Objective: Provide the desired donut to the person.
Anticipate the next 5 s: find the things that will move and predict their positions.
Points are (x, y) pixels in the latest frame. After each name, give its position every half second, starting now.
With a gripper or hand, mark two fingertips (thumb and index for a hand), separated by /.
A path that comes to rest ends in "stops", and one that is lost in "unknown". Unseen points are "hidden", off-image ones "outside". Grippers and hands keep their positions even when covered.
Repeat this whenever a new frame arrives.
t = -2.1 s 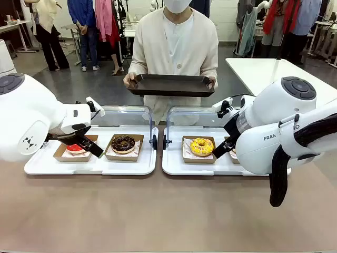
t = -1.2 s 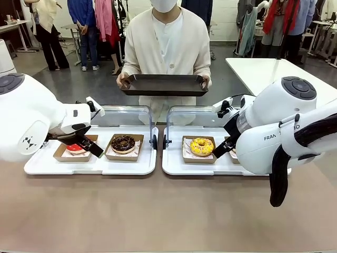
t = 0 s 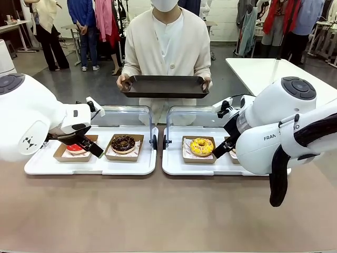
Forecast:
human hand on the left: (126, 79)/(124, 88) (126, 78)/(124, 88) (125, 78)/(124, 88) (126, 78)/(124, 88) (126, 77)/(124, 87) (126, 77)/(124, 87) (126, 77)/(125, 87) (125, 77)/(124, 87) (121, 76)/(122, 86) (118, 75)/(121, 85) (95, 79)/(94, 93)
robot's left gripper: (101, 156)/(84, 144) (96, 151)/(79, 139) (51, 97)/(28, 84) (45, 91)/(22, 77) (49, 96)/(37, 83) (4, 88)/(22, 78) outside outside outside stops
robot's right gripper: (233, 144)/(215, 156) (238, 136)/(219, 147) (283, 104)/(260, 118) (291, 98)/(267, 112) (284, 102)/(271, 117) (296, 109)/(313, 126) (322, 109)/outside (335, 115)/outside outside stops

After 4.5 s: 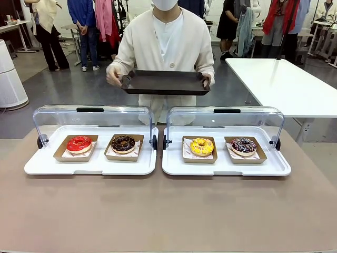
human hand on the left: (118, 75)/(121, 85) (95, 79)/(94, 93) (71, 82)/(67, 100) (66, 82)/(63, 99) (65, 82)/(63, 100) (68, 82)/(66, 99) (71, 80)/(68, 97) (72, 81)/(69, 97) (71, 82)/(68, 100) stops
robot's left gripper: outside outside outside outside outside outside outside/(25, 142) (26, 163)/(45, 147) (32, 162)/(49, 144) (32, 163)/(49, 145) (41, 167)/(57, 150)

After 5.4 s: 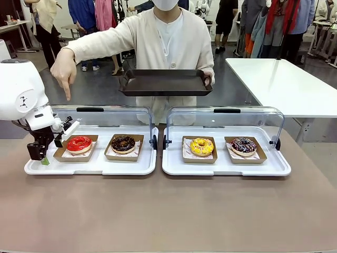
red glazed donut in a cardboard box: (76, 148) (76, 148) (76, 148) (75, 147) (75, 146) (73, 145) (60, 138) (54, 119) (53, 108) stops
black serving tray with handles: (165, 83) (165, 83) (165, 83) (165, 85) (163, 87) (163, 87) (162, 86) (161, 86) (160, 85) (157, 90) (154, 97)
human hand on the left: (72, 83)/(69, 100) (72, 84)/(68, 101) (80, 87)/(74, 95) (108, 86)/(102, 91) (125, 79)/(122, 89) (126, 79)/(122, 88) (125, 78)/(121, 87) (124, 78)/(120, 86) (122, 78)/(118, 86) (115, 81)/(110, 90) (109, 86)/(105, 95)
human hand on the right: (205, 74)/(206, 85) (205, 74)/(206, 84) (205, 75)/(206, 85) (205, 77)/(206, 88) (203, 78)/(205, 90) (204, 78)/(205, 89) (203, 77)/(204, 88) (203, 77)/(204, 87) (203, 76)/(204, 87) (202, 78)/(206, 91) (202, 87)/(207, 100)
robot's left gripper: (46, 164)/(60, 148) (50, 166)/(63, 150) (58, 161)/(59, 160) (58, 160)/(58, 160) (58, 159)/(58, 159) (56, 157)/(56, 157) (36, 148)/(36, 147) (26, 124)/(27, 124) (25, 116)/(25, 116) stops

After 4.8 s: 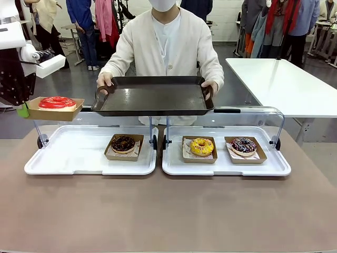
red glazed donut in a cardboard box: (54, 108) (54, 108) (54, 108) (82, 95) (109, 82) (125, 78) (123, 86) (122, 92) (120, 93) (118, 94) (116, 94)
black serving tray with handles: (154, 96) (153, 99) (153, 99) (153, 98) (153, 97) (152, 97) (150, 97) (150, 97) (148, 97) stops
human hand on the left: (110, 85)/(105, 94) (108, 87)/(104, 96) (108, 86)/(104, 96) (108, 86)/(104, 95) (108, 85)/(104, 94) (108, 85)/(104, 94) (106, 85)/(102, 93) (105, 85)/(101, 94) (103, 85)/(100, 93) (101, 85)/(97, 94) (98, 84)/(95, 92)
human hand on the right: (202, 85)/(207, 98) (202, 90)/(206, 102) (201, 90)/(206, 102) (201, 89)/(206, 101) (202, 88)/(206, 100) (202, 88)/(206, 100) (200, 87)/(205, 99) (199, 87)/(204, 100) (198, 86)/(203, 99) (197, 87)/(202, 99) (195, 85)/(200, 98)
robot's left gripper: (26, 116)/(26, 116) (26, 116)/(26, 116) (26, 116)/(26, 116) (33, 88)/(34, 87) (88, 67)/(88, 67) (105, 83)/(105, 83) (103, 93)/(103, 92) (99, 100)/(105, 95) (99, 101)/(107, 93) (97, 101)/(108, 90) (86, 95)/(99, 83)

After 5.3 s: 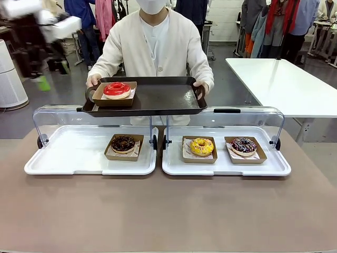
red glazed donut in a cardboard box: (115, 93) (121, 89) (131, 81) (140, 83) stops
black serving tray with handles: (146, 96) (149, 91) (157, 83) (163, 86) stops
human hand on the left: (96, 84)/(93, 92) (101, 80)/(98, 89) (113, 74)/(110, 83) (123, 77)/(121, 86) (123, 77)/(121, 86) (123, 77)/(120, 86) (122, 77)/(120, 86) (121, 77)/(120, 87) (116, 84)/(120, 96) (112, 91)/(120, 105) (110, 92)/(120, 106)
human hand on the right: (194, 84)/(199, 97) (196, 80)/(200, 91) (199, 72)/(202, 83) (201, 77)/(203, 88) (202, 77)/(204, 88) (201, 76)/(203, 87) stops
robot's left gripper: (43, 90)/(62, 76) outside/(18, 87) outside/(16, 97) outside/(16, 96) outside outside outside stops

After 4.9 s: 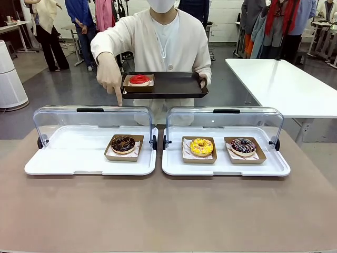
robot's left gripper: outside outside outside/(0, 100) (31, 113)/(47, 98) (75, 129)/(87, 112) (91, 149)/(101, 131) (92, 150)/(102, 133) (92, 151)/(102, 133) (95, 162)/(106, 146) (99, 163)/(110, 148) (101, 166)/(111, 151)

